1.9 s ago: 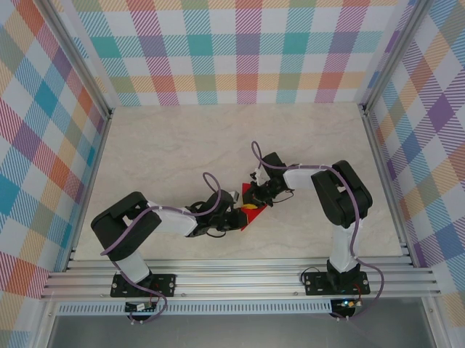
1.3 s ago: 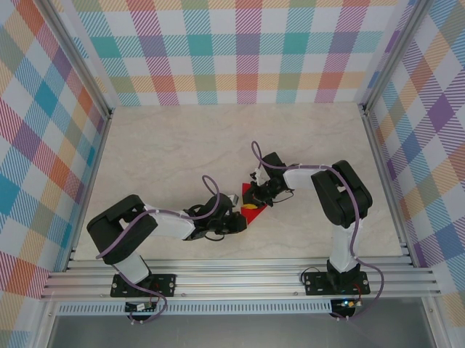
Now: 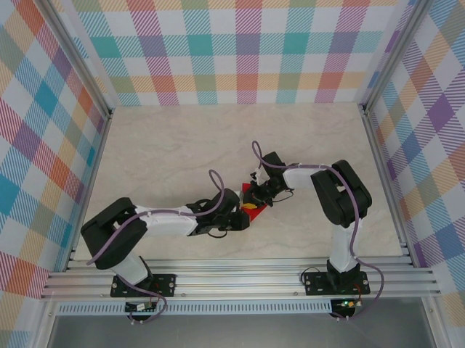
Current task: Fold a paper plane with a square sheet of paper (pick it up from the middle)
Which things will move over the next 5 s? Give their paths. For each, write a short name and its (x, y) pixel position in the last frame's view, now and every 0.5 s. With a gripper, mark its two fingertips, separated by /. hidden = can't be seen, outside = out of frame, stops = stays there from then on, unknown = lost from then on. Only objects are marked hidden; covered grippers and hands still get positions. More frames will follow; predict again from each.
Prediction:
robot's right gripper: (243, 205)/(244, 206) (242, 205)/(244, 206) (250, 193)/(253, 194) (249, 197)/(251, 199) (248, 201)/(250, 202) (248, 198)/(250, 199) (250, 190)/(252, 191) (252, 184)/(254, 185) (259, 172)/(261, 173) (258, 169)/(260, 170) (247, 200)/(249, 201)

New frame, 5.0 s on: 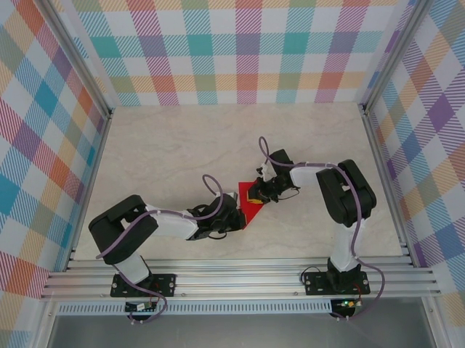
robot's left gripper: (244, 221)/(244, 221) (245, 209)/(247, 209) (246, 215)/(246, 215) (244, 216)/(245, 216) (243, 215)/(245, 214) (241, 212)/(243, 212) (241, 212)/(243, 212) (241, 213)/(243, 213) (241, 214)/(242, 214) (241, 214)/(243, 213) (230, 206)/(233, 205)
robot's right gripper: (247, 200)/(249, 201) (247, 200)/(249, 201) (248, 198)/(252, 200) (258, 199)/(269, 204) (254, 200)/(263, 205) (252, 199)/(261, 205) (249, 199)/(258, 205) (246, 201)/(254, 206) (246, 204)/(251, 206) (246, 205)/(248, 206) (254, 199)/(256, 200)

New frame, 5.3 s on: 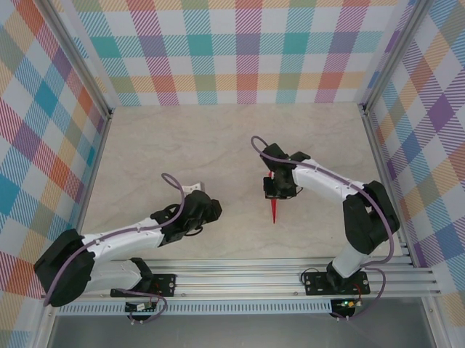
red folded paper: (272, 194) (267, 203) (254, 206) (252, 206) (253, 206) (254, 207) stops
robot's left gripper: (212, 207)/(218, 205) (186, 207)/(196, 202) (179, 211)/(190, 205) (191, 213)/(203, 207) (215, 212)/(226, 209) (224, 213)/(235, 210) (231, 214)/(243, 211) (240, 213)/(251, 210) (249, 210)/(256, 208) stops
robot's right gripper: (272, 196)/(274, 196) (267, 206)/(271, 205) (244, 216)/(259, 210) (251, 210)/(258, 209) (257, 214)/(259, 214) (262, 213)/(263, 213) (264, 214)/(265, 215) (264, 214)/(265, 215) (264, 214)/(265, 215) (264, 214)/(266, 215) (268, 211)/(273, 212)

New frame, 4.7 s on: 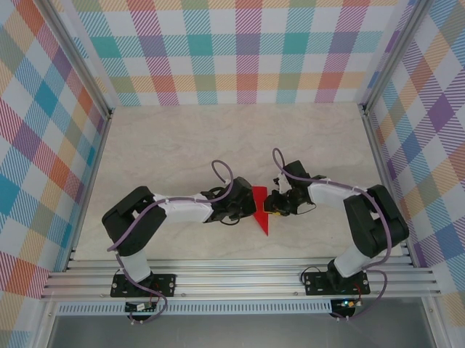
robot's right gripper: (264, 210)/(269, 212) (265, 216)/(269, 216) (263, 219)/(265, 220) (263, 219)/(266, 219) (262, 216)/(269, 216) (260, 223)/(269, 220) (258, 223)/(265, 219) (260, 221)/(263, 219) (260, 221)/(263, 219) (258, 222)/(263, 220) (257, 219)/(260, 218)

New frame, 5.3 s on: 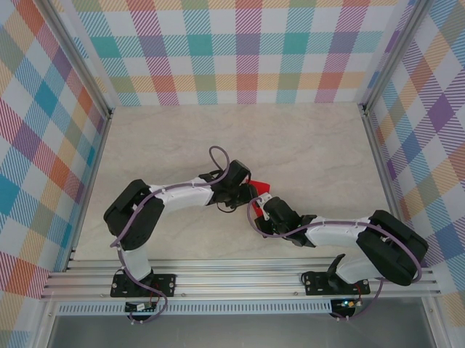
robot's left gripper: (244, 201)/(254, 197) (250, 201)/(251, 201) (250, 202)/(250, 202) stops

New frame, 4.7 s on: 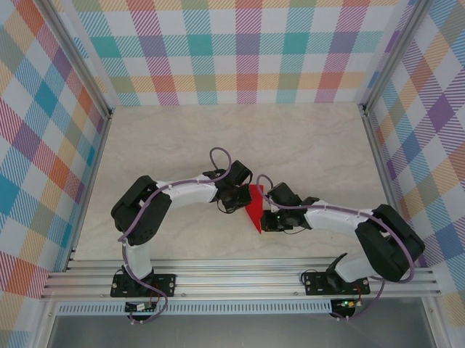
robot's left gripper: (247, 204)/(247, 204) (247, 204)/(247, 204) (247, 205)/(247, 205) (246, 205)/(246, 205) (246, 205)/(246, 205) (244, 205)/(247, 205) (231, 201)/(244, 196) (227, 198)/(241, 192) (231, 198)/(241, 193) (239, 199)/(249, 194) (238, 197)/(256, 187)
robot's right gripper: (263, 225)/(264, 225) (250, 224)/(259, 221) (245, 223)/(254, 216) (247, 220)/(253, 215) (250, 218)/(252, 216) (251, 217)/(251, 217) (244, 215)/(244, 215) (253, 220)/(253, 220) (257, 214)/(257, 214) stops

